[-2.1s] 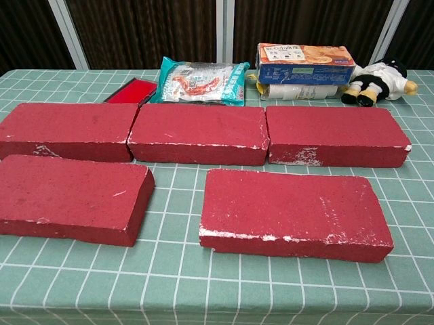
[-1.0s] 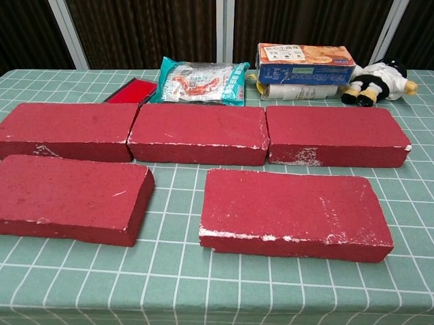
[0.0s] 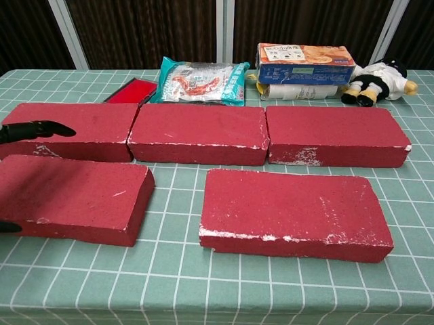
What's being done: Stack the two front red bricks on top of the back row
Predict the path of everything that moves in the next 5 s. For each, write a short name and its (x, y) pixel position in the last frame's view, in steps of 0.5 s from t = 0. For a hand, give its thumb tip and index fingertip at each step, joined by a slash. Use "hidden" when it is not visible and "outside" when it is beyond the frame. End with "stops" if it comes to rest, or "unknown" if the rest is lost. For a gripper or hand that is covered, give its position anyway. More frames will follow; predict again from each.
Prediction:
red brick: (68, 199) (68, 199) (68, 199) (68, 199) (66, 199) (67, 177) (75, 110) (91, 99) (98, 108) (107, 110) (111, 112)
left robot hand: (20, 229)/(75, 133) (68, 238)/(124, 149) (83, 232)/(136, 154) (81, 233)/(132, 160) (77, 234)/(131, 159) (78, 211)/(134, 136) (98, 135)/(138, 72) (117, 117)/(150, 66) (125, 125)/(157, 76) (133, 127)/(164, 78) (138, 130)/(168, 81)

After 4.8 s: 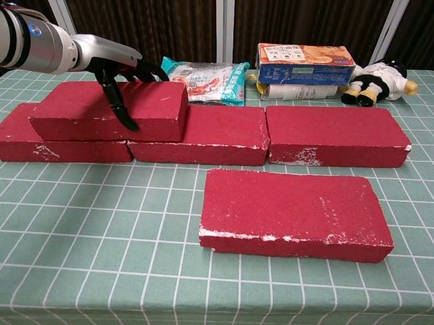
left robot hand: (138, 129)/(168, 81) (138, 130)/(169, 81) (136, 130)/(167, 82) (134, 133)/(166, 82) (132, 129)/(163, 81) (129, 132)/(160, 81) (128, 132)/(160, 81) (128, 131)/(159, 80) (128, 130)/(160, 79) (129, 133)/(159, 82) (130, 135)/(160, 84)

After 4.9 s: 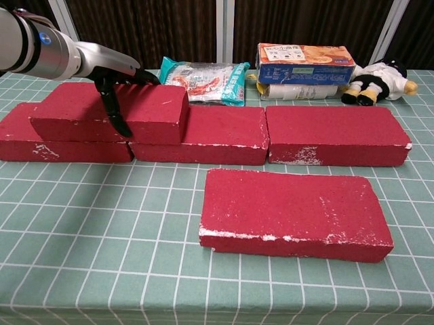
left robot hand: (130, 135)/(160, 84) (131, 135)/(160, 84) (131, 135)/(160, 84) (133, 135)/(163, 83) (132, 136)/(162, 84) (132, 134)/(162, 83) (132, 130)/(162, 80) (122, 114)/(154, 60) (110, 98)/(144, 39) outside outside
right robot hand: outside outside outside outside outside outside outside outside outside (433, 156)/(398, 79) (382, 212)/(334, 127)

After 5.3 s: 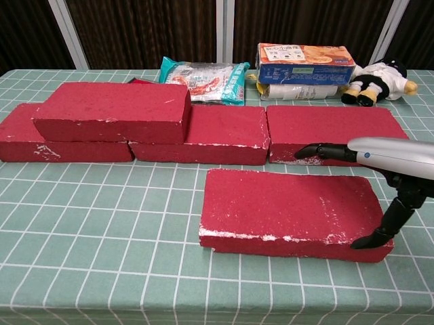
red brick with white chipped edge: (293, 215) (290, 215) (289, 214) (287, 212) (288, 199) (301, 138) (292, 99) (273, 100) (260, 106) (258, 109) (258, 112)
right robot hand: (352, 246)/(295, 156) (330, 245)/(277, 160) (322, 246)/(273, 161) (311, 247)/(269, 165) (310, 235)/(269, 153) (325, 169)/(279, 94) (315, 122)/(272, 62) (294, 118)/(255, 67) (282, 123)/(243, 74) (280, 125)/(243, 77) (280, 129)/(242, 81)

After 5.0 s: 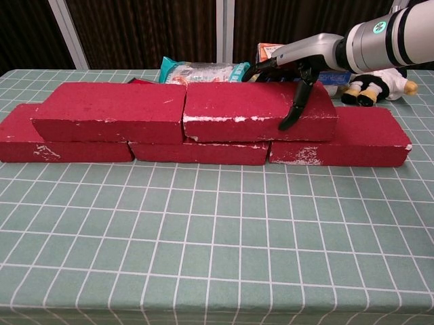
red brick: (113, 112) (110, 113) (109, 113) (108, 113) (106, 113) (105, 112) (105, 112) (102, 114) stops
red brick with white chipped edge: (258, 112) (256, 112) (257, 114) (254, 114) (251, 113) (250, 111) (250, 111) (249, 113) (248, 111) (248, 114) (245, 116)
right robot hand: (280, 129)/(242, 81) (277, 129)/(240, 81) (278, 131)/(241, 83) (275, 131)/(238, 83) (272, 130)/(236, 82) (271, 130)/(235, 80) (269, 130)/(234, 80) (266, 128)/(232, 79) (265, 127)/(231, 76) (266, 130)/(232, 79) (263, 133)/(230, 82)

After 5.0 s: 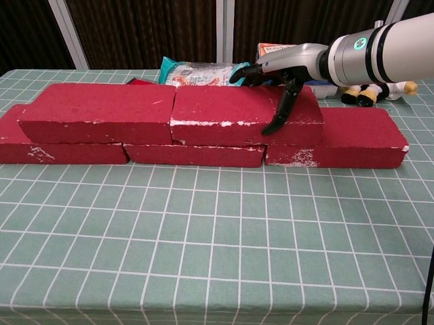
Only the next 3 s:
right robot hand: (263, 133)/(230, 82) (261, 133)/(229, 82) (258, 133)/(227, 81) (259, 137)/(226, 82) (265, 130)/(230, 71) (272, 116)/(237, 53) outside

